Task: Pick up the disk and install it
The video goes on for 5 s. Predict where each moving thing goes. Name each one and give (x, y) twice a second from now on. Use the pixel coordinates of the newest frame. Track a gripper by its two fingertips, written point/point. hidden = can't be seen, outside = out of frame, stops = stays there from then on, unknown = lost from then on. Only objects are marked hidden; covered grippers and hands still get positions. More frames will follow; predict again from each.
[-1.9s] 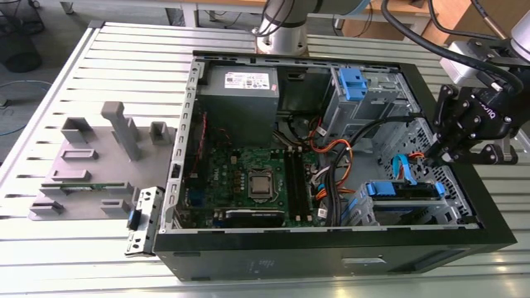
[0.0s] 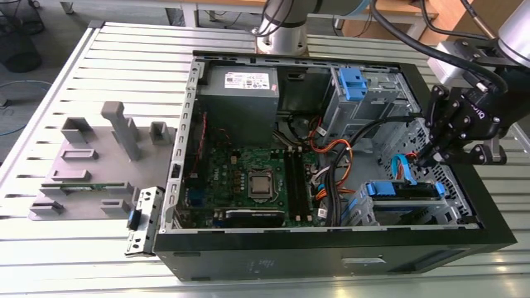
orange power cable with black connector: (411, 161) (411, 163) (412, 165) (412, 166) (413, 168) stops
gripper: (424, 159)/(425, 163) (424, 161)/(425, 165) (425, 165)/(427, 169) (427, 169)/(429, 173) (428, 173)/(430, 177) (430, 177)/(432, 181) stops

